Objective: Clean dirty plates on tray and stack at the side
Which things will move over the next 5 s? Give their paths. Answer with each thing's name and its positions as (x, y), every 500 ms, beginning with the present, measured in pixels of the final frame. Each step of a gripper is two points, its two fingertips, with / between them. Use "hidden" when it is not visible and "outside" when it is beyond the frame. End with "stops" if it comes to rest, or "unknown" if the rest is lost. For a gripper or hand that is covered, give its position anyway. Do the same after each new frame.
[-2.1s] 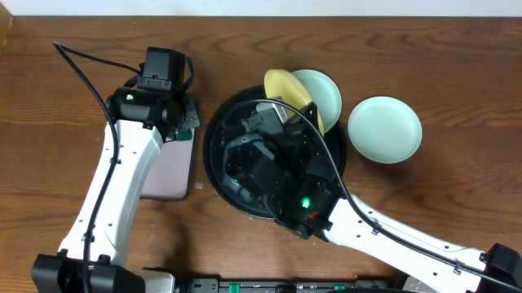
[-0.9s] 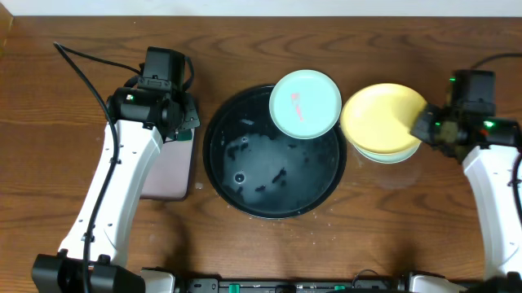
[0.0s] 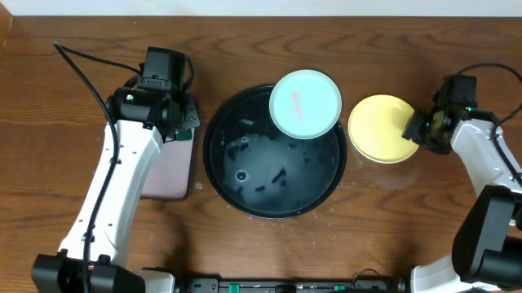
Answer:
mint green plate: (305, 104) (305, 104) (305, 104) (303, 105) (292, 118) (276, 133) (265, 140) (263, 142) stops
green and yellow sponge: (179, 129) (180, 129) (180, 129) (180, 129) (181, 129) (192, 130) (215, 136) (244, 147) (241, 149) (239, 151) (244, 153)
robot's left gripper: (174, 118)/(176, 117) (174, 116)/(176, 116) (174, 116)/(176, 116) (174, 118)/(176, 117) (174, 118)/(176, 117) (181, 114)/(183, 113) (225, 119)/(228, 118) (244, 140)/(246, 139) (276, 141)/(277, 141) (239, 146)/(241, 145) (277, 148)/(279, 149)
robot's right gripper: (407, 129)/(424, 137) (351, 73)/(380, 73) (327, 95)/(352, 89) (330, 94)/(338, 92) (327, 103)/(327, 103) (304, 132)/(304, 132) (294, 137)/(294, 137) stops

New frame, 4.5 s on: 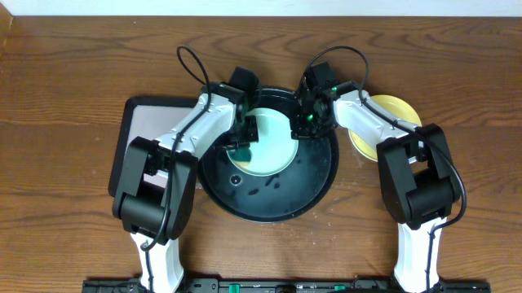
mint green plate: (262, 142) (261, 142) (261, 143) (261, 143) (266, 139) (271, 134) (279, 123) (291, 106) (300, 101) (305, 112) (390, 117)
green and yellow sponge: (239, 151) (244, 153) (248, 155) (247, 153) (224, 130) (201, 108) (191, 100) stops
robot's left gripper: (239, 146)/(241, 145) (277, 148)/(279, 149) (236, 134)/(238, 134) (262, 149)/(264, 149) (236, 120)/(238, 119) (193, 88)/(195, 88) (186, 88)/(188, 87) stops
robot's right gripper: (293, 137)/(293, 137) (292, 139)/(292, 139) (292, 139)/(292, 139) (292, 139)/(292, 139) (292, 138)/(292, 138) (299, 138)/(299, 138) (316, 106)/(316, 106) (321, 99)/(321, 99) (318, 102)/(318, 102) (350, 102)/(350, 102) (429, 127)/(429, 127)

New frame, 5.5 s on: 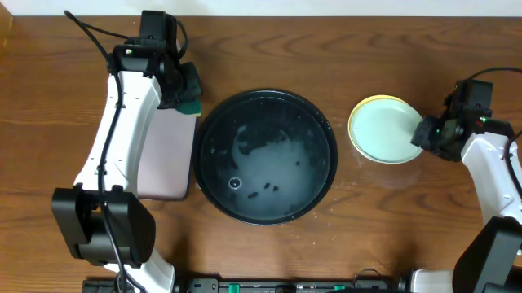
green and yellow sponge: (188, 104) (159, 128) (162, 143) (163, 150) stops
robot's left gripper: (183, 94)/(186, 94) (145, 119)/(147, 118) (150, 148)/(163, 144) (138, 128)/(166, 119) (131, 120)/(162, 111) stops
robot's right gripper: (416, 135)/(433, 143) (359, 107)/(396, 111) (341, 113)/(379, 113) (346, 100)/(387, 97) (362, 61)/(410, 55) (360, 75)/(407, 69) (372, 86)/(422, 78) (381, 143)/(431, 132) (375, 161)/(424, 151) (371, 169)/(417, 159) (367, 172)/(411, 163)

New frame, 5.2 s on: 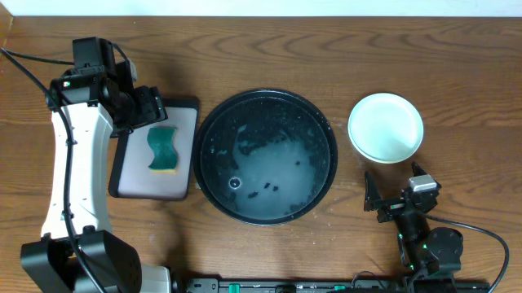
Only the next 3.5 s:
robot's left gripper: (131, 121)/(162, 111) (131, 121)/(162, 112) (111, 111)/(148, 104) (133, 154)/(171, 156) (141, 167)/(177, 169) stops

